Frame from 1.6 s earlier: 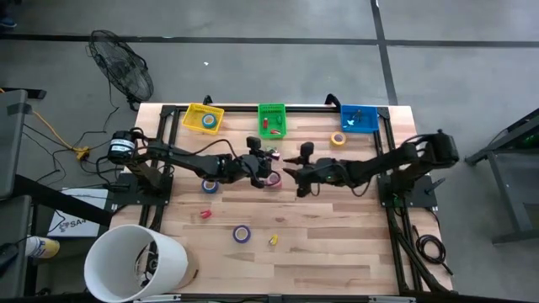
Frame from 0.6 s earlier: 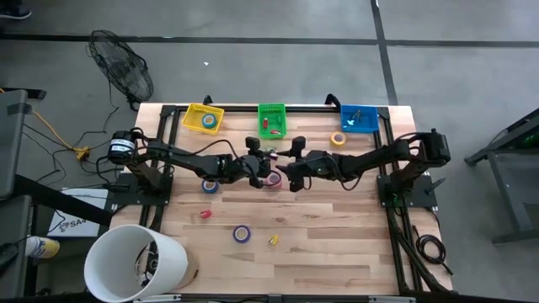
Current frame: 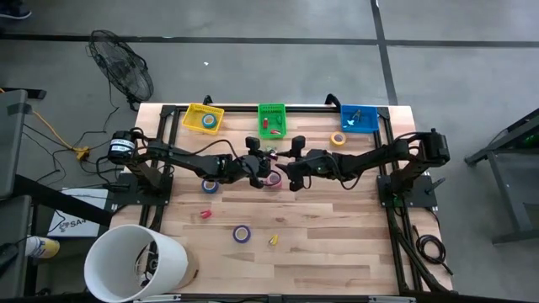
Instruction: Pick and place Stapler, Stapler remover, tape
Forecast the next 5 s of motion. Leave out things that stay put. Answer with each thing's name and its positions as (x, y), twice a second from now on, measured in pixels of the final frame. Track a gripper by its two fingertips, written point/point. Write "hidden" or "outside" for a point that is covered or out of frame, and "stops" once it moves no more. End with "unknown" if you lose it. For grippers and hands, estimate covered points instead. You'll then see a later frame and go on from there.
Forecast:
robot's right gripper: (275, 164)/(276, 154) (276, 162)/(276, 156) (276, 161)/(276, 157) (277, 162)/(277, 158) (293, 141)/(295, 137) (324, 124)/(326, 121) (346, 118)/(349, 116) (356, 120)/(360, 118) (353, 121)/(362, 117) (354, 120)/(365, 115) (331, 128)/(339, 121)

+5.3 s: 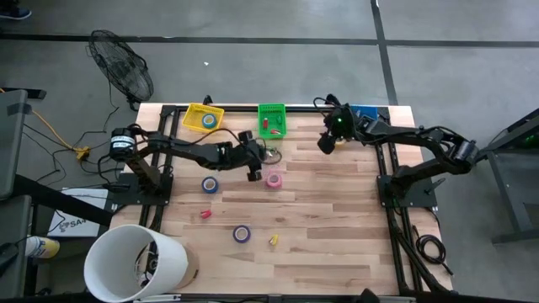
olive metal staple remover: (272, 151) (272, 151) (272, 151) (272, 151) hidden hidden hidden (277, 149) (283, 146) (289, 144) (291, 143)
robot's left gripper: (263, 147)/(265, 158) (262, 146)/(268, 155) (264, 145)/(272, 150) (264, 147)/(272, 151) (264, 149)/(272, 152) (262, 152)/(266, 154) (263, 152)/(264, 153) (270, 152)/(271, 153) (279, 146)/(281, 147) (287, 141)/(288, 143) (288, 141)/(290, 143)
robot's right gripper: (320, 134)/(327, 125) (318, 138)/(324, 129) (318, 138)/(324, 129) (317, 138)/(324, 129) (317, 138)/(324, 129) (318, 138)/(325, 129) (318, 139)/(325, 129) (309, 147)/(313, 137) (294, 149)/(299, 138) (290, 147)/(296, 135) (291, 145)/(295, 136)

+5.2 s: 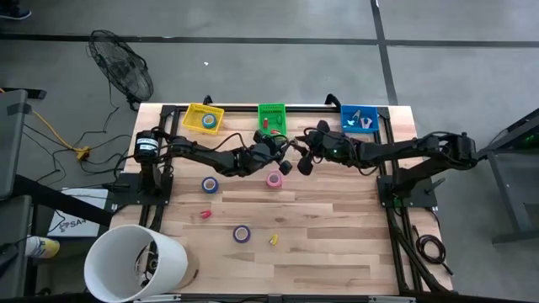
olive metal staple remover: (291, 143) (291, 144) (296, 143) (302, 141) hidden hidden hidden hidden hidden hidden hidden
robot's left gripper: (288, 141)/(290, 143) (289, 142)/(291, 145) (289, 141)/(294, 149) (281, 137)/(288, 148) (265, 143)/(272, 154) (247, 148)/(254, 158) (241, 148)/(248, 158) (241, 148)/(248, 158) (241, 149)/(248, 159) (235, 149)/(241, 159) (217, 147)/(224, 156)
robot's right gripper: (291, 144)/(294, 138) (292, 144)/(293, 142) (292, 144)/(293, 142) (302, 136)/(303, 134) (328, 118)/(329, 117) (348, 114)/(349, 113) (356, 115)/(358, 114) (354, 116)/(359, 113) (349, 116)/(357, 112) (339, 114)/(346, 110) (329, 123)/(335, 117)

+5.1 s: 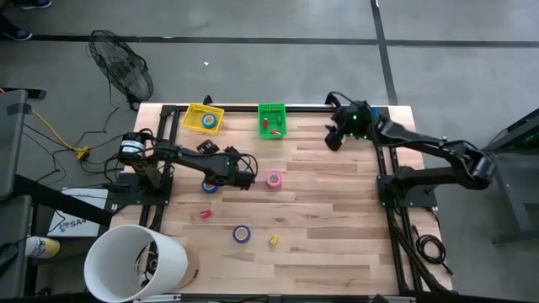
robot's left gripper: (216, 147)/(223, 156) (206, 152)/(215, 161) (197, 155)/(206, 164) (201, 178)/(209, 185) (196, 170)/(206, 174) (188, 175)/(200, 176) (185, 180)/(197, 182) (190, 184)/(202, 185) (191, 186)/(204, 185) (193, 188)/(205, 186) (196, 186)/(208, 183)
robot's right gripper: (326, 126)/(331, 119) (318, 142)/(322, 134) (319, 138)/(323, 130) (316, 127)/(319, 120) (321, 116)/(323, 107) (325, 108)/(327, 100) (321, 108)/(322, 101) stops

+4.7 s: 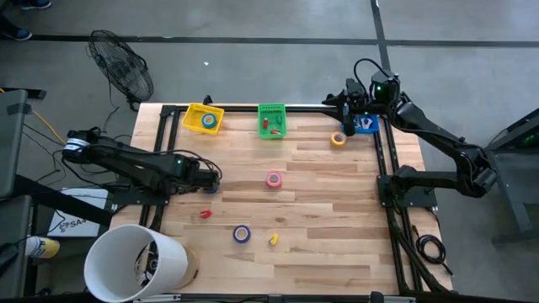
robot's left gripper: (194, 187)/(207, 185) (195, 186)/(208, 183) (198, 187)/(205, 186) (215, 173)/(216, 173) (210, 116)/(211, 116) (202, 111)/(203, 110) (202, 116)/(203, 114) (203, 116)/(204, 115) (203, 121)/(205, 118) (208, 120)/(212, 114) (234, 128)/(241, 126)
robot's right gripper: (321, 110)/(322, 103) (321, 110)/(322, 103) (321, 110)/(322, 103) (321, 110)/(322, 103) (322, 107)/(323, 100) (324, 99)/(327, 93) stops

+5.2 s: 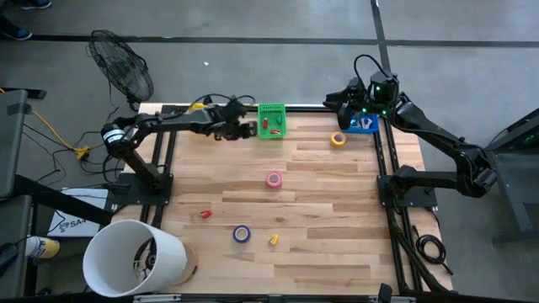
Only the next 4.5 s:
yellow tape roll: (338, 139) hidden hidden hidden hidden hidden (295, 125) (291, 123) stops
robot's left gripper: (244, 135)/(251, 134) (247, 139)/(254, 139) (248, 139)/(255, 140) (248, 139)/(254, 141) (248, 138)/(254, 141) (249, 137)/(255, 140) (273, 128)/(277, 131) (285, 113)/(286, 118) stops
robot's right gripper: (323, 103)/(326, 97) (332, 123)/(337, 118) (330, 144)/(335, 140) (332, 143)/(337, 140) (329, 147)/(335, 144) (321, 150)/(322, 149) (297, 131)/(297, 131) (294, 126)/(294, 126) stops

